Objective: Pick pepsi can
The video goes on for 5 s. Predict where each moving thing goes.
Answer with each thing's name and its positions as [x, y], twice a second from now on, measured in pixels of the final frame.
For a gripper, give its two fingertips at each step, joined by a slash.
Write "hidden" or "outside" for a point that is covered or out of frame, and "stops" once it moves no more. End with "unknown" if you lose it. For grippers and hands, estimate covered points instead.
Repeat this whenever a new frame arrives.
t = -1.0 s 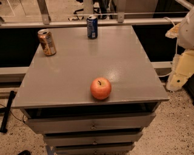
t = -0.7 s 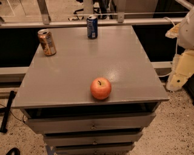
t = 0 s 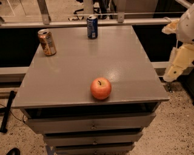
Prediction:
robot gripper: [168, 79]/[163, 31] [157, 70]/[155, 29] [142, 61]/[145, 29] [133, 57]/[137, 29] [124, 53]/[132, 26] [115, 48]/[127, 21] [108, 41]/[122, 16] [102, 36]/[116, 14] [94, 35]/[109, 16] [90, 35]/[105, 15] [88, 35]/[104, 14]

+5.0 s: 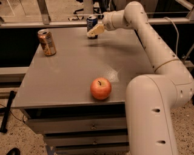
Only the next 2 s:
robot gripper: [88, 35]/[104, 14] [86, 36]/[103, 16] [86, 35]/[101, 17] [89, 32]/[100, 19] [91, 29]/[99, 21]

